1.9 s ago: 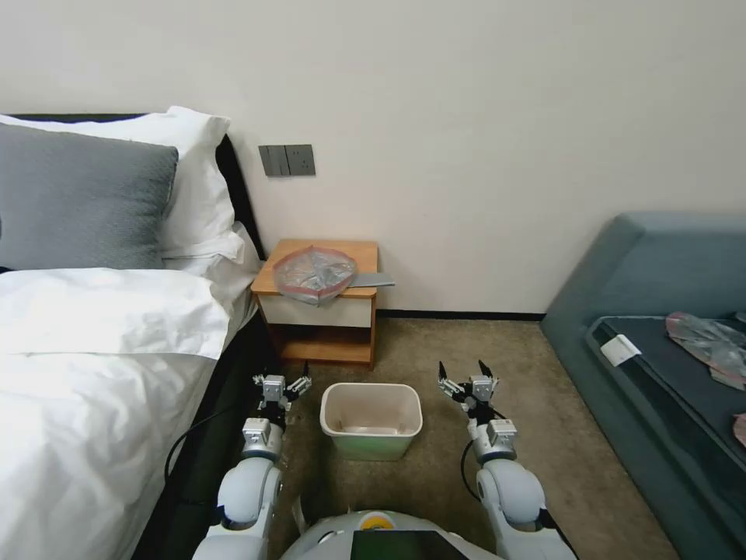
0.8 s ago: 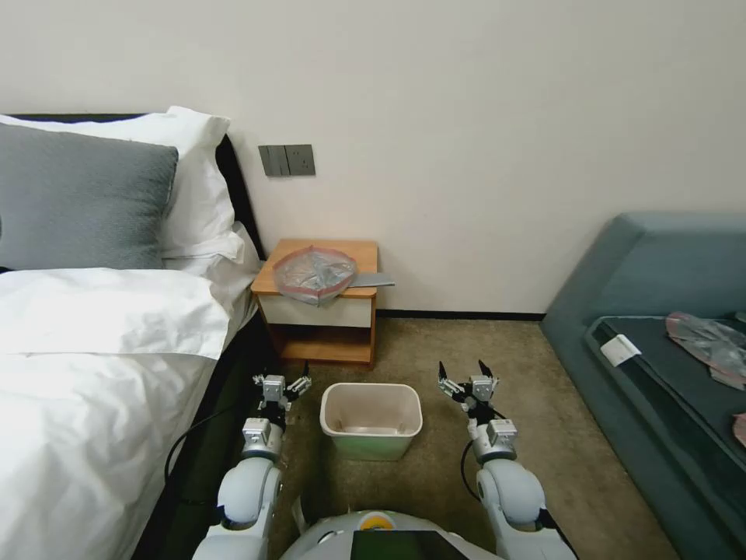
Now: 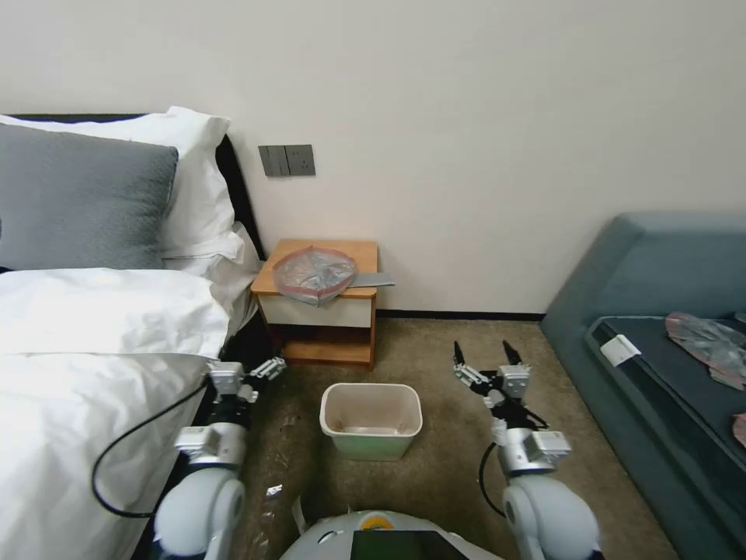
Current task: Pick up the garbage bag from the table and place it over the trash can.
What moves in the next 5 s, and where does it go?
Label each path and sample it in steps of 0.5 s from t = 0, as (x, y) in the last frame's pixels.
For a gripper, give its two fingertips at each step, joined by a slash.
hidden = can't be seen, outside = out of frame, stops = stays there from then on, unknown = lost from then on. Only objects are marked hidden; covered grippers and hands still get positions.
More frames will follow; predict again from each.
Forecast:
robot's right gripper: (505, 341)/(457, 341) (523, 336)/(469, 337) (514, 345)/(465, 342) (508, 337)/(469, 326) (494, 324)/(462, 310) (489, 319)/(460, 306) (465, 306)/(452, 288) (433, 296)/(429, 275) (408, 296)/(405, 274) (397, 293)/(395, 271) (383, 284)/(381, 266)

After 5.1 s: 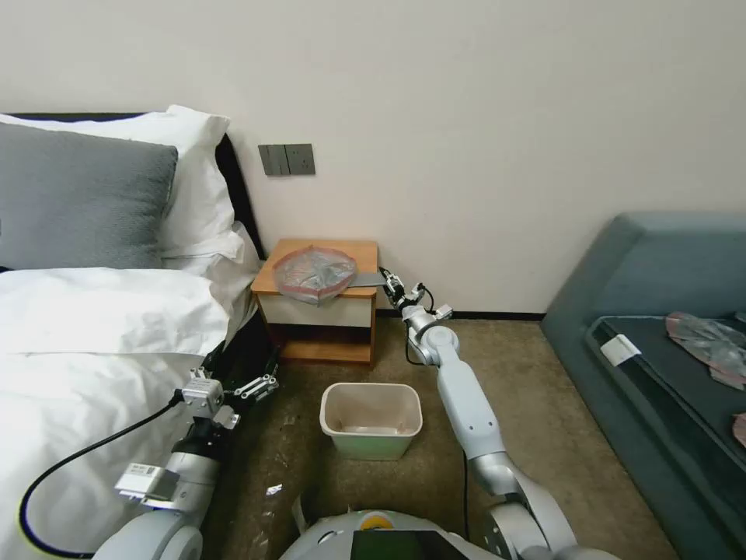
gray garbage bag with pink rim: (321, 277) (321, 277) (321, 283) (321, 297) (325, 333) (330, 390) (324, 405) stops
robot's left gripper: (226, 342)/(278, 348) (228, 344)/(280, 350) (230, 340)/(282, 348) (231, 327)/(283, 336) (235, 322)/(287, 332) (233, 318)/(286, 328) (232, 317)/(284, 326) (229, 317)/(282, 326) (232, 320)/(283, 328) (255, 349)/(300, 357) (271, 392)/(309, 392)
robot's right gripper: (383, 283)/(381, 267) (383, 276)/(382, 272) (381, 278)/(381, 278) (383, 296)/(383, 296) (366, 339)/(366, 339) (364, 366)/(364, 366) (383, 381)/(383, 380) (398, 394)/(390, 389) (420, 400)/(399, 387) (439, 382)/(418, 367) (439, 382)/(418, 367)

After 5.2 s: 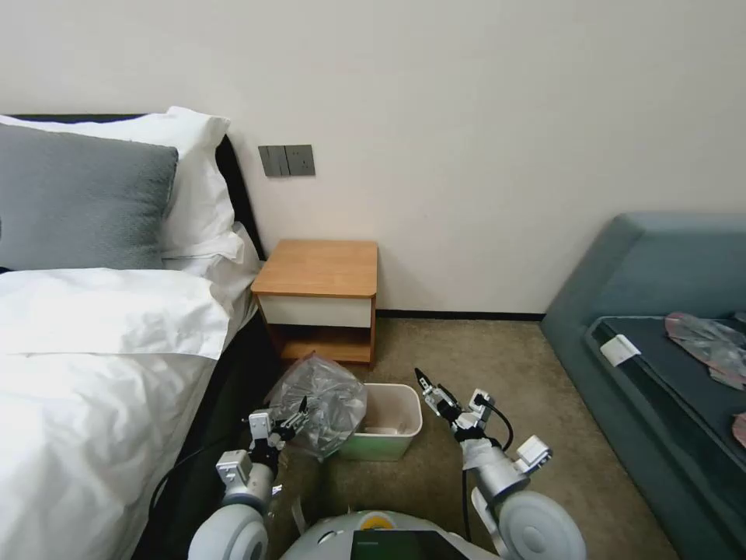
gray garbage bag with pink rim: (319, 406) (319, 406) (321, 407) (325, 408) (330, 410) (342, 410) (347, 408) stops
robot's left gripper: (271, 401)/(306, 396) (274, 402)/(296, 398) (276, 408)/(297, 404) (289, 409)/(309, 406) (299, 408)/(319, 407) (313, 408)/(333, 409) (321, 408)/(339, 408) (318, 398)/(335, 398) (317, 389)/(334, 390) (324, 389)/(338, 392) (327, 394)/(341, 397)
robot's right gripper: (438, 385)/(417, 369) (435, 386)/(414, 371) (432, 387)/(411, 372) (431, 387)/(410, 373) (428, 388)/(406, 374) (427, 389)/(405, 375) (426, 390)/(404, 376) (427, 396)/(404, 382) (426, 397)/(403, 383) (431, 396)/(408, 381) (435, 396)/(412, 381)

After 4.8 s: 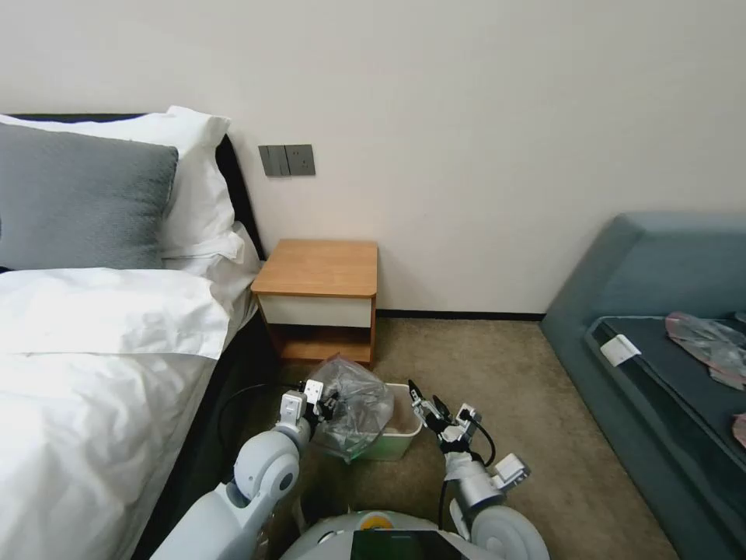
gray garbage bag with pink rim: (350, 407) (357, 406) (360, 408) (353, 400) (350, 398) (348, 396) (349, 394) (349, 395) (346, 396) (348, 388) (354, 374)
light green trash can: (372, 420) (378, 421) (381, 423) (372, 411) (369, 409) (371, 411) (373, 408) (374, 409) (369, 407) (363, 400) (361, 389)
robot's left gripper: (324, 390)/(338, 393) (331, 397)/(344, 400) (337, 401)/(341, 402) (330, 382)/(332, 382) (329, 381)/(330, 381) (326, 377)/(328, 377) (327, 372)/(329, 373) (327, 372)/(329, 373) (326, 375)/(327, 375) (316, 371)/(318, 371) (311, 365)/(312, 365)
robot's right gripper: (434, 396)/(411, 381) (438, 397)/(415, 381) (440, 397)/(417, 381) (438, 366)/(410, 356) (396, 382)/(360, 394) (397, 390)/(362, 394) (396, 387)/(364, 388) (390, 384)/(372, 384) (382, 383)/(381, 383) (387, 359)/(387, 359) (407, 345)/(407, 345)

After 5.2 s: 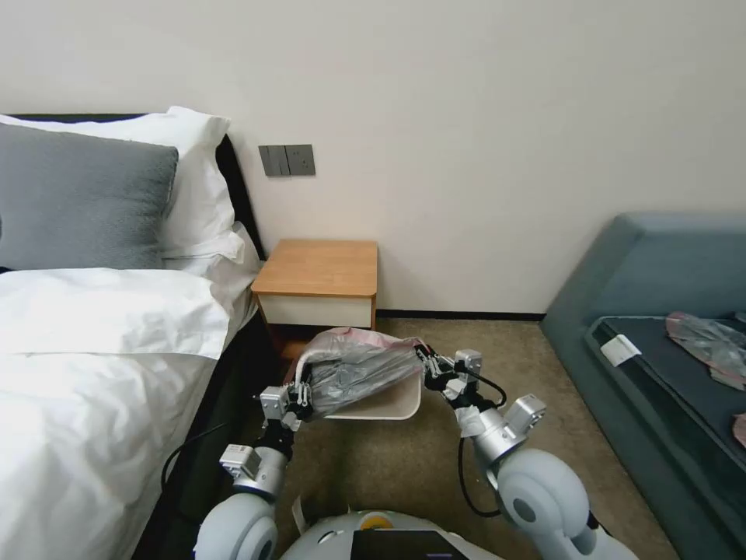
gray garbage bag with pink rim: (357, 369) (359, 367) (357, 369) (352, 363) (347, 358) (342, 352) stops
light green trash can: (360, 385) (359, 380) (354, 376) (349, 370) (343, 364) (337, 358) stops
robot's left gripper: (308, 363)/(309, 363) (306, 358)/(308, 358) (302, 353)/(303, 353) (299, 350)/(300, 350) (291, 347)/(292, 347) (287, 348)/(288, 348) (288, 349)/(289, 349) (292, 347)/(293, 347) stops
robot's right gripper: (414, 340)/(414, 340) (422, 341)/(422, 341) (417, 352)/(417, 352) (417, 361)/(407, 359) (428, 373)/(401, 368) (441, 379)/(411, 367) (396, 372)/(379, 354) (388, 368)/(373, 347) (381, 361)/(371, 351) (374, 357)/(373, 356) (370, 369)/(370, 369)

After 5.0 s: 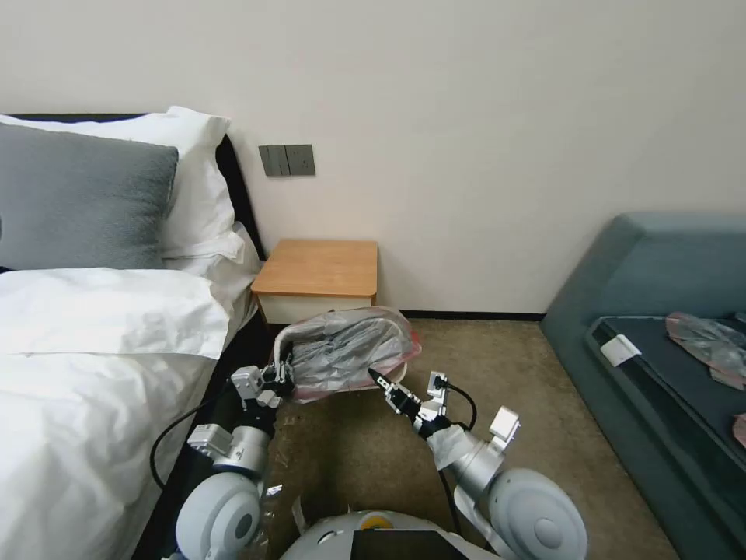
gray garbage bag with pink rim: (347, 351) (345, 350) (344, 348) (343, 345) (338, 342) (317, 337) (324, 345) (327, 347) (329, 347) stops
light green trash can: (340, 356) (337, 351) (335, 348) (333, 346) (327, 343) (308, 338) (314, 345) (318, 348) stops
robot's left gripper: (289, 343)/(291, 343) (283, 340)/(284, 340) (282, 339)/(284, 338) (282, 338)/(283, 337) (277, 337)/(278, 337) (258, 336)/(260, 335) (264, 341)/(265, 340) (267, 343)/(269, 342) (268, 341)/(269, 341) (269, 340)/(270, 340) (275, 344)/(276, 343)
robot's right gripper: (370, 369)/(370, 369) (370, 380)/(370, 380) (378, 379)/(378, 379) (383, 374)/(383, 374) (389, 377)/(383, 377) (402, 387)/(377, 391) (419, 324)/(390, 325) (402, 321)/(379, 317) (396, 322)/(379, 317) (389, 320)/(385, 318) (392, 318)/(392, 318)

